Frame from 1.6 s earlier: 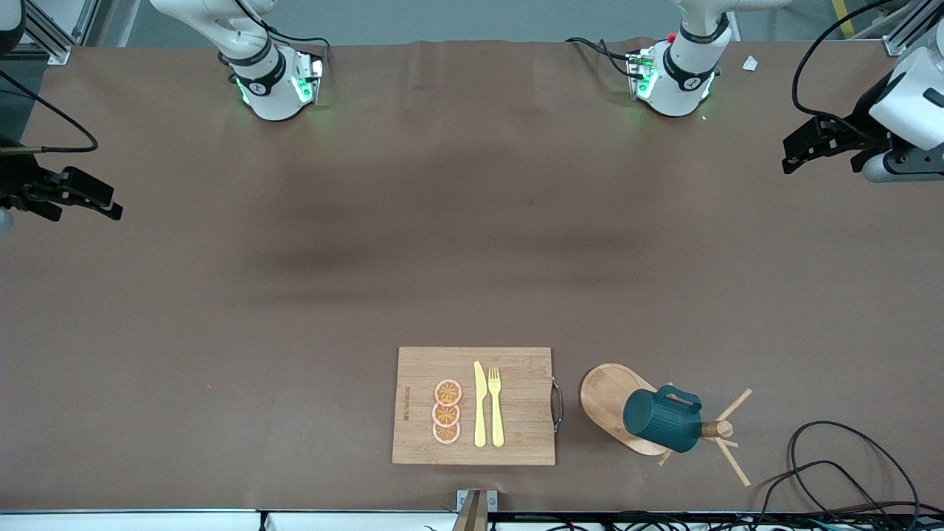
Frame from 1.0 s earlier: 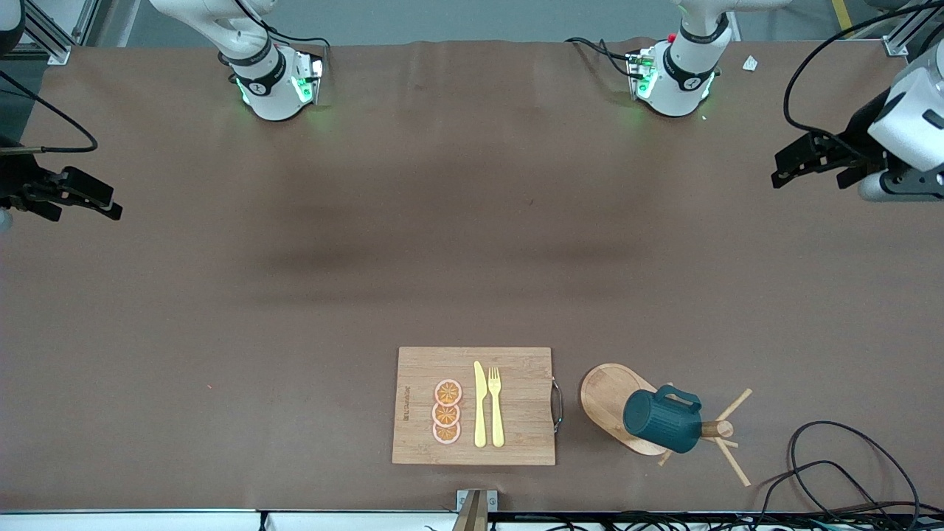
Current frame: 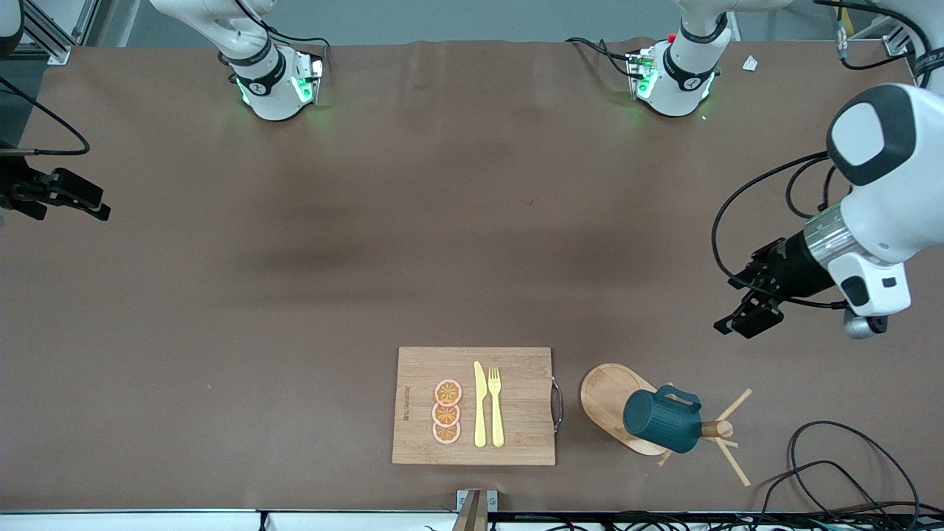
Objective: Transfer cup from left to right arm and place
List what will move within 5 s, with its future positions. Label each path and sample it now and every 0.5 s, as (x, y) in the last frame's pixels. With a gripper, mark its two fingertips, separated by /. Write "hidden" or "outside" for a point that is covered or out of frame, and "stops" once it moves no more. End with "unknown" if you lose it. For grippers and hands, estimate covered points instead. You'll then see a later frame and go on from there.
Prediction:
teal cup: (662, 419) (662, 419) (662, 419) (662, 419) (662, 419) (662, 419) (661, 421) (649, 423) (613, 403) (560, 366) (503, 323)
robot's left gripper: (719, 329)/(731, 287) (702, 369)/(699, 322) (701, 409)/(688, 363) (689, 423)/(675, 378) (676, 439)/(661, 395) (669, 441)/(655, 397) (664, 443)/(651, 399) (661, 446)/(649, 408) (618, 428)/(609, 392) (557, 383)/(559, 348) (478, 328)/(499, 304)

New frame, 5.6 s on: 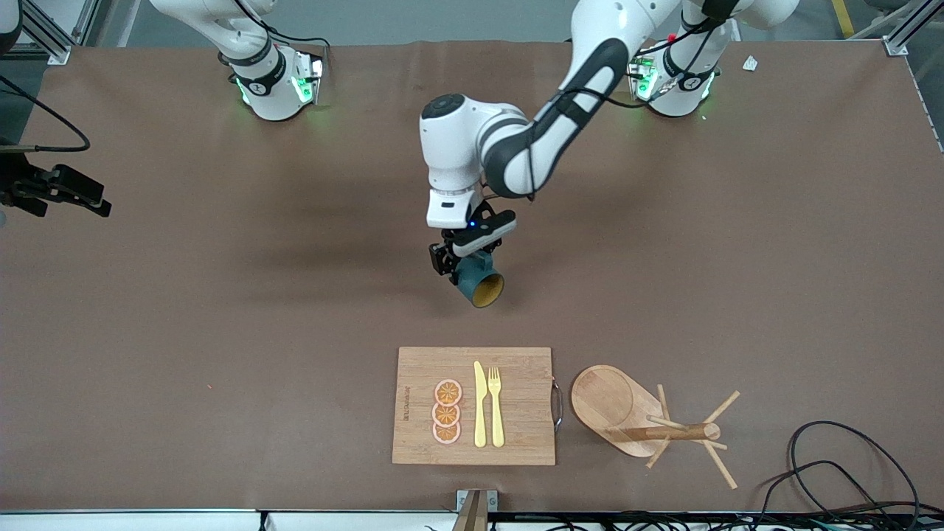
teal cup: (478, 279) (482, 272) (479, 264) (473, 258) stops
robot's left gripper: (455, 282)/(485, 265) (460, 278)/(491, 263) (459, 268)/(489, 254) (456, 265)/(487, 254) (448, 258)/(484, 245) (440, 220)/(474, 202) (459, 206)/(494, 179) (552, 242)/(592, 207) (653, 273)/(699, 242) (741, 230)/(800, 212) (789, 185)/(856, 181)
robot's right gripper: (47, 211)/(106, 211) (47, 211)/(106, 211) (46, 211)/(106, 211) (46, 211)/(105, 211) (46, 211)/(105, 211) (46, 211)/(106, 211) (92, 219)/(147, 218) (230, 230)/(280, 234) (334, 245)/(377, 251) (374, 238)/(414, 246) (405, 236)/(443, 245)

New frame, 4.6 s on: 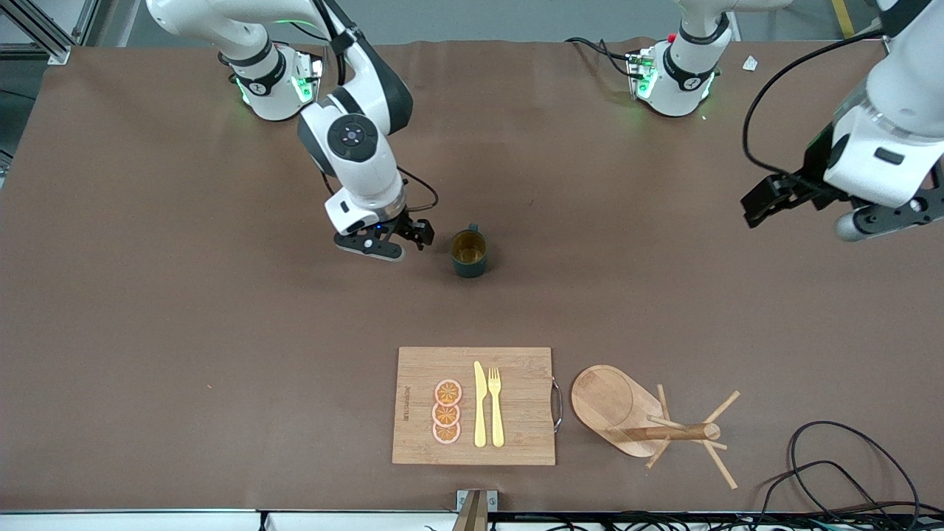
teal cup: (469, 252) (469, 252) (469, 252) (469, 252) (469, 252) (469, 252) (463, 255) (436, 259) (389, 261) (336, 253) (285, 237)
robot's left gripper: (752, 221)/(813, 205) (791, 180)/(858, 177) (792, 175)/(858, 173) (795, 181)/(860, 179) (793, 182)/(857, 182) (794, 178)/(860, 178) (800, 182)/(865, 182) stops
robot's right gripper: (380, 237)/(419, 246) (409, 236)/(448, 245) (422, 238)/(459, 248) (436, 242)/(461, 249) (441, 245)/(455, 249) (449, 245)/(452, 246) (449, 247)/(451, 248) (420, 252)/(422, 253) (372, 261)/(374, 261) (314, 260)/(316, 259) (278, 245)/(279, 243)

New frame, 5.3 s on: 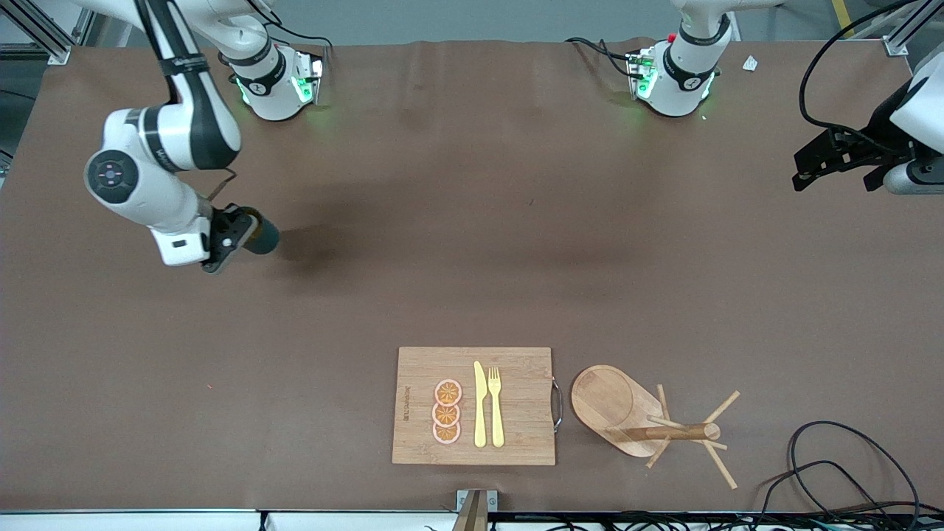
teal cup: (252, 232) (234, 249) stops
robot's right gripper: (233, 245)/(235, 243) (218, 260)/(220, 258) (207, 267)/(208, 265) (217, 268)/(218, 267) (217, 273)/(223, 262) (190, 291)/(213, 256) (104, 287)/(139, 248) (51, 257)/(99, 227) (91, 219)/(144, 208) (81, 222)/(139, 217) (37, 235)/(102, 233)

